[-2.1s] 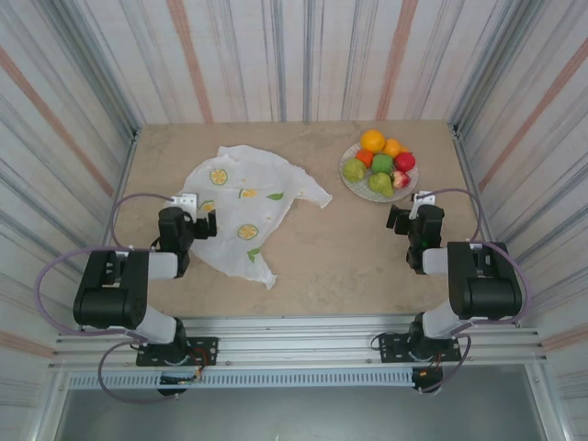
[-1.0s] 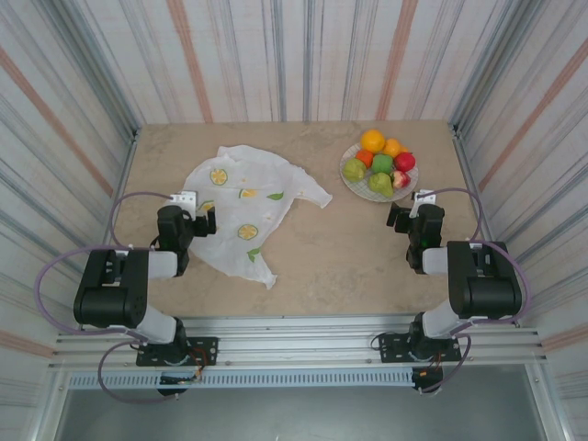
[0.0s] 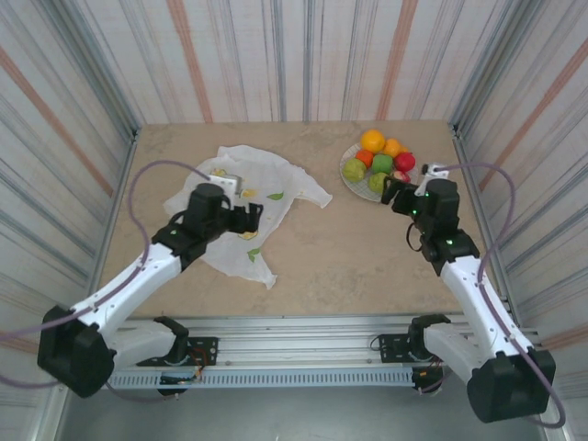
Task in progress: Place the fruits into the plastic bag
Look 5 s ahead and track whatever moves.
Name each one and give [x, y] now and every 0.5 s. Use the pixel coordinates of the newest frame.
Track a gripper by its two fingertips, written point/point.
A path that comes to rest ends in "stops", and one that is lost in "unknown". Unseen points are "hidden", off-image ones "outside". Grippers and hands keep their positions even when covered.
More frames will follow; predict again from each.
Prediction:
robot's left gripper: [230, 203]/[260, 207] [267, 212]/[287, 226] [273, 218]/[277, 220] [266, 198]/[266, 198] [268, 199]/[269, 199] [265, 196]/[266, 196] [248, 189]/[248, 189] [253, 182]/[253, 182] [249, 178]/[249, 178] [253, 173]/[253, 173] [246, 171]/[246, 171]
robot's right gripper: [387, 179]/[417, 188] [368, 190]/[399, 196] [368, 194]/[398, 200] [323, 217]/[351, 210] [300, 213]/[328, 201] [314, 179]/[321, 178] [324, 174]/[324, 174] [313, 201]/[335, 192] [311, 225]/[338, 212] [291, 225]/[314, 227] [300, 206]/[301, 206]

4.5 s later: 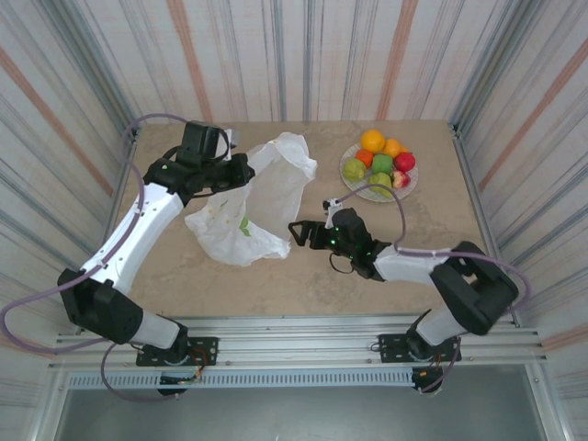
white plastic bag with lemon print: [252, 200] [249, 200] [246, 199] [242, 201] [244, 204] [244, 204] [244, 203] [243, 203] [247, 203] [254, 206] [261, 210]
green pear: [354, 170] [354, 170] [354, 170] [354, 170] [354, 170] [354, 170] [354, 170] [356, 174] [321, 231] [308, 222] [290, 210]
robot's left gripper: [253, 173]/[253, 173] [246, 172]/[247, 172] [236, 166]/[236, 166] [247, 171]/[247, 171] [255, 180]/[255, 180] [254, 177]/[254, 177] [254, 175]/[254, 175] [254, 177]/[254, 177] [257, 176]/[257, 176] [267, 178]/[267, 178] [282, 182]/[283, 182]
robot's right gripper: [291, 226]/[314, 227] [300, 205]/[300, 205] [296, 206]/[307, 208] [322, 202]/[349, 199] [342, 169]/[373, 168] [341, 170]/[369, 167] [342, 172]/[366, 169] [344, 173]/[363, 172] [323, 227]/[340, 222] [297, 226]/[312, 217] [281, 209]/[297, 203]

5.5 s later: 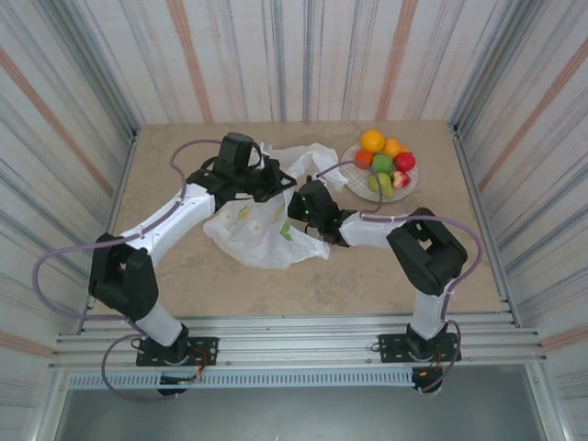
white plastic bag with lemon print: [270, 208] [271, 208] [262, 205] [257, 206] [255, 207] stops
green pear: [380, 185] [380, 185] [380, 185] [380, 185] [380, 185] [380, 185] [380, 185] [379, 185] [352, 193] [318, 202] [291, 210]
robot's left gripper: [294, 183]/[295, 183] [292, 181]/[292, 181] [274, 178]/[274, 178] [272, 181]/[272, 181] [269, 182]/[269, 182] stops
robot's right gripper: [283, 198]/[301, 204] [273, 196]/[291, 205] [289, 203]/[315, 204] [312, 208]/[342, 203] [363, 190]/[396, 190] [362, 181]/[393, 176] [363, 184]/[390, 177] [363, 187]/[387, 180] [362, 188]/[380, 185] [301, 228]/[317, 227] [278, 204]/[292, 207]

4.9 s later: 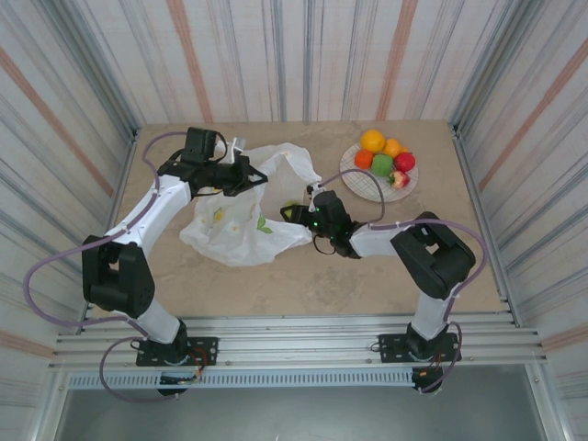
white plastic bag with lemon print: [251, 207] [255, 208] [260, 210] [265, 211] [260, 209] stops
robot's left gripper: [266, 180]/[266, 180] [283, 185]/[283, 185] [296, 190]/[297, 190] [287, 183]/[287, 183] [275, 181]/[275, 181] [274, 184]/[274, 184] [273, 183]/[273, 183] stops
robot's right gripper: [283, 211]/[297, 212] [282, 198]/[295, 206] [281, 203]/[294, 214] [268, 203]/[285, 215] [293, 205]/[316, 208] [326, 209]/[354, 204] [368, 188]/[401, 190] [373, 173]/[404, 172] [386, 184]/[413, 179] [386, 181]/[408, 174] [388, 182]/[406, 175]

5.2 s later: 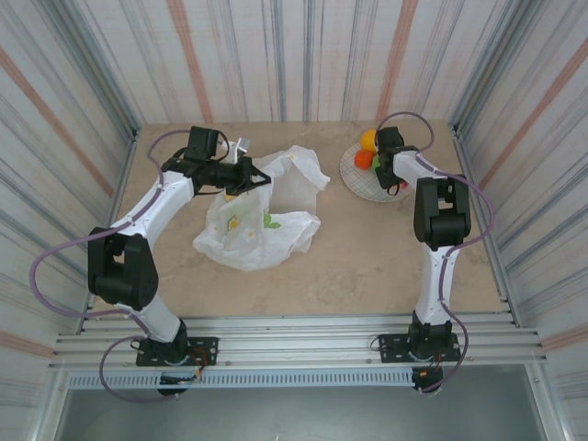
red and yellow apple: [398, 179] hidden hidden [306, 211] [280, 211] [273, 211] stops
robot's right gripper: [390, 181]/[405, 176] [390, 187]/[406, 185] [334, 217]/[347, 219] [297, 208]/[307, 215] [279, 202]/[288, 212] [269, 198]/[283, 213] [288, 203]/[307, 211] [330, 208]/[355, 211] [370, 170]/[398, 175] [373, 164]/[399, 169] [371, 164]/[395, 167]

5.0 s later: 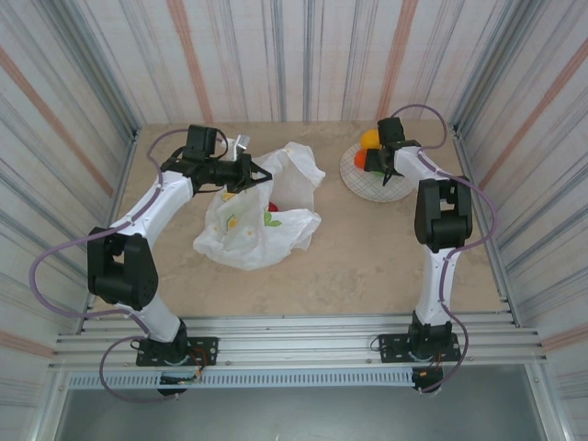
round green fruit: [382, 165] [382, 165] [384, 171] hidden hidden [277, 209] hidden hidden hidden hidden hidden
robot's right gripper: [371, 165]/[395, 167] [372, 164]/[393, 166] [374, 166]/[392, 167] [348, 191]/[365, 193] [313, 211]/[325, 216] [276, 207]/[288, 215] [250, 212]/[264, 223] [251, 218]/[270, 230] [271, 219]/[293, 231] [308, 217]/[330, 224] [352, 185]/[382, 191]

